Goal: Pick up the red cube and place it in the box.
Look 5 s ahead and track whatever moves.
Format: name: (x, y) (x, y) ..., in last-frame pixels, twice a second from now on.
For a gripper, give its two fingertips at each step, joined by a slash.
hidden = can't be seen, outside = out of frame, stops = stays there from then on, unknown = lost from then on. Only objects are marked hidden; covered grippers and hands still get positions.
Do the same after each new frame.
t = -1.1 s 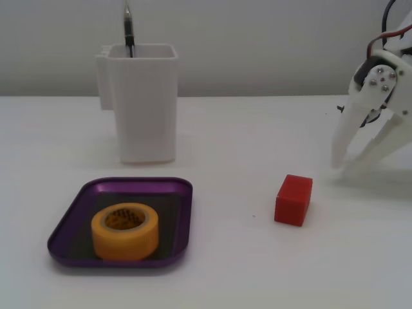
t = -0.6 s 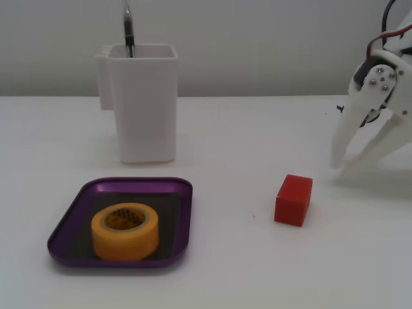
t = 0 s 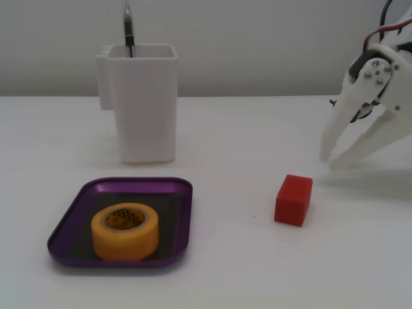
red block: (294, 200) (294, 200) (294, 200) (294, 200) (294, 200) (291, 188) (285, 157) (249, 145) (168, 159) (146, 173) (139, 186)
white robot gripper: (323, 161)/(331, 169) (291, 117)/(306, 136) (263, 83)/(300, 106) (246, 133)/(315, 153) (265, 182)/(336, 198) (264, 187)/(332, 202) (259, 163)/(310, 175) (225, 153)/(264, 165) (147, 166)/(182, 181) (111, 139)/(161, 161) (86, 101)/(155, 133)

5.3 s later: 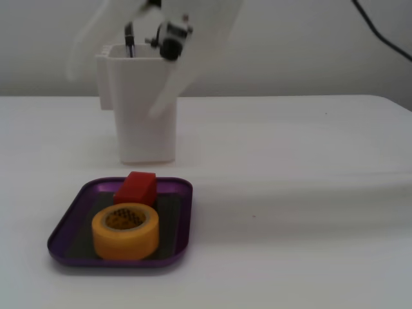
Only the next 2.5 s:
white robot gripper: (71, 79)/(151, 116) (169, 76)/(234, 121) (268, 73)/(316, 126) (283, 131)/(333, 171) (326, 170)/(334, 178) (327, 170)/(335, 178)

